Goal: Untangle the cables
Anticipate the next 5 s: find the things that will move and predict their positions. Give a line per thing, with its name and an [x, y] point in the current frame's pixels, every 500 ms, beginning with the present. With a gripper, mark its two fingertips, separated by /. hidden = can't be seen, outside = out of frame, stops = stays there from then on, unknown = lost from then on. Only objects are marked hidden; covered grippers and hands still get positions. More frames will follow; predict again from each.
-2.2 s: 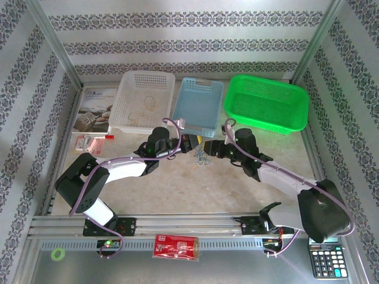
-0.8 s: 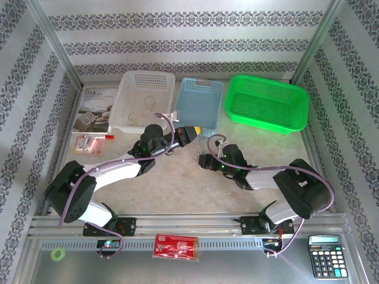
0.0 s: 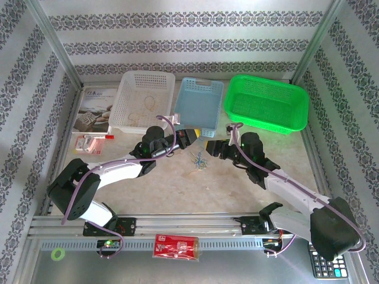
thin blue cable: [200, 150] [200, 151] [200, 151] [201, 149] [201, 150] [200, 151] [200, 151] [200, 151] [201, 149] [201, 142] [198, 134]
thin yellow cable: [197, 167] [197, 167] [197, 167] [197, 167] [197, 167] [197, 167] [197, 167] [197, 167] [197, 167] [198, 165] [199, 159]
robot's left gripper: [199, 132]/[199, 132] [200, 133]/[200, 133] [201, 133]/[201, 133] [203, 135]/[203, 135] [202, 138]/[202, 138] [198, 137]/[198, 137] [198, 137]/[198, 138] [199, 137]/[199, 137] [200, 139]/[200, 139] [191, 141]/[200, 148] [190, 142]/[200, 149]
robot's right gripper: [205, 143]/[212, 142] [201, 140]/[207, 139] [200, 139]/[205, 139] [206, 135]/[206, 135] [210, 130]/[215, 131] [209, 130]/[216, 137] [203, 128]/[207, 138] [198, 125]/[201, 135] [199, 123]/[199, 124] [200, 107]/[200, 107] [189, 113]/[189, 113]

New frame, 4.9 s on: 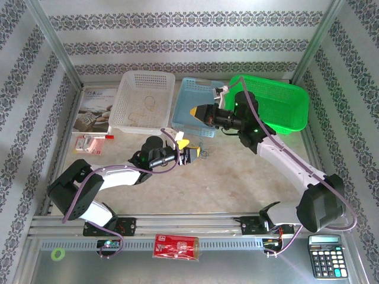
tangled bundle of thin cables: [202, 153] [197, 164] [192, 170] [190, 171] stops
thin blue cable: [200, 134] [193, 133] [191, 126] [214, 101] [245, 83] [261, 89] [270, 105] [275, 115] stops
thin yellow cable: [200, 157] [197, 167] [193, 173] stops
robot's left gripper: [190, 142]/[199, 149] [195, 149]/[202, 153] [191, 159]/[196, 161] [190, 159]/[195, 162] [196, 145]/[205, 150] [195, 132]/[208, 137] [188, 129]/[202, 133] [186, 130]/[201, 133] [176, 133]/[192, 133] [161, 137]/[177, 133] [161, 130]/[177, 125]
robot's right gripper: [191, 112]/[191, 112] [186, 113]/[186, 113] [187, 93]/[187, 93] [216, 55]/[216, 55] [252, 44]/[252, 44] [260, 55]/[260, 55] [266, 65]/[266, 65] [265, 70]/[277, 77] [236, 84]/[246, 90] [200, 143]/[210, 143] [197, 162]/[205, 161]

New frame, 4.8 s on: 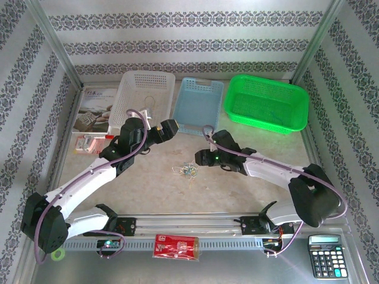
tangled bundle of thin cables: [188, 171] [188, 171] [192, 164] [195, 157] [192, 162] stops
thin yellow cable: [190, 175] [190, 175] [192, 167] [194, 160] [193, 164] stops
robot's left gripper: [160, 129]/[176, 124] [163, 133]/[178, 128] [163, 141]/[179, 136] [168, 145]/[182, 141] [170, 148]/[183, 144] [167, 135]/[182, 131] [165, 147]/[181, 143] [178, 143]/[195, 141] [182, 158]/[195, 160] [178, 166]/[189, 168] [173, 155]/[189, 157]
robot's right gripper: [197, 158]/[206, 157] [198, 163]/[201, 163] [197, 143]/[197, 143] [198, 144]/[198, 144] [193, 151]/[198, 150] [192, 146]/[201, 144] [198, 157]/[206, 156] [212, 150]/[220, 151] [211, 155]/[218, 157] [203, 154]/[210, 155] [205, 147]/[215, 148]

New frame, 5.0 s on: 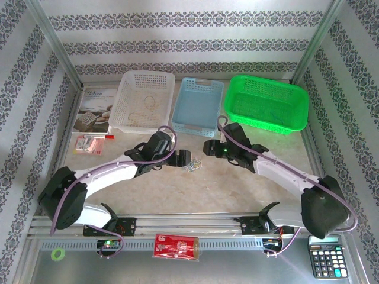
thin yellow cable: [193, 165] [193, 165] [192, 162] [191, 158] [191, 160] [192, 164] [191, 164] [188, 161] [186, 158] stops
robot's left gripper: [173, 155]/[189, 157] [163, 147]/[181, 145] [161, 145]/[179, 142] [161, 144]/[177, 139] [160, 145]/[176, 139] [158, 144]/[174, 138] [158, 143]/[173, 136] [158, 143]/[173, 136] [159, 143]/[174, 136] [172, 140]/[181, 135] [176, 146]/[181, 143]
robot's right gripper: [205, 147]/[215, 148] [196, 162]/[208, 163] [192, 164]/[197, 164] [199, 153]/[199, 153] [196, 156]/[204, 150] [197, 158]/[208, 161] [191, 159]/[203, 165] [191, 161]/[194, 162] [190, 155]/[190, 155] stops

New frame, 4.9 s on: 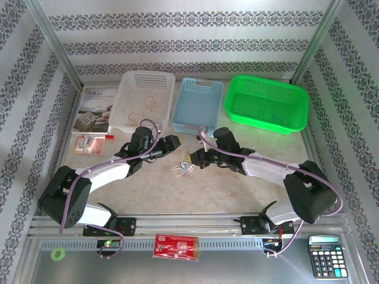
tangled bundle of thin cables: [185, 164] [186, 163] [186, 161] [187, 160] [187, 159] [188, 158] [190, 156] stops
thin yellow cable: [185, 156] [187, 149] [189, 142] [182, 123] [174, 101] [164, 100] [154, 104] [146, 106] stops
robot's left gripper: [175, 145]/[181, 142] [181, 147]/[183, 146] [186, 133]/[186, 133] [186, 121]/[186, 121] [175, 90]/[175, 90] [142, 68]/[143, 68] [138, 74]/[145, 72] [134, 75]/[152, 69] [141, 102]/[156, 96] [168, 145]/[184, 143] [170, 147]/[189, 147]
robot's right gripper: [188, 158]/[189, 158] [189, 157]/[190, 157] [193, 163]/[197, 162] [196, 165]/[199, 165] [197, 168]/[201, 167] [196, 165]/[204, 163] [202, 157]/[213, 155] [211, 151]/[222, 150] [211, 152]/[223, 152] [209, 154]/[217, 155] [203, 153]/[208, 153]

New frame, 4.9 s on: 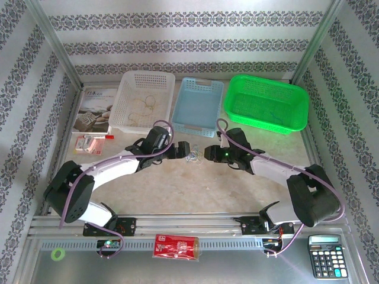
robot's left gripper: [170, 150]/[188, 148] [167, 152]/[186, 151] [166, 157]/[184, 157] [166, 157]/[184, 157] [165, 142]/[184, 140] [156, 111]/[175, 107] [157, 118]/[174, 114] [157, 133]/[174, 128] [167, 144]/[182, 140] [175, 149]/[190, 147] [186, 148]/[188, 148]
robot's right gripper: [204, 153]/[210, 154] [196, 151]/[202, 152] [195, 152]/[202, 154] [197, 154]/[197, 154] [198, 151]/[198, 151] [189, 150]/[198, 148] [190, 152]/[196, 149] [196, 146]/[196, 146] [198, 145]/[198, 145] [195, 146]/[196, 146] [194, 145]/[194, 145]

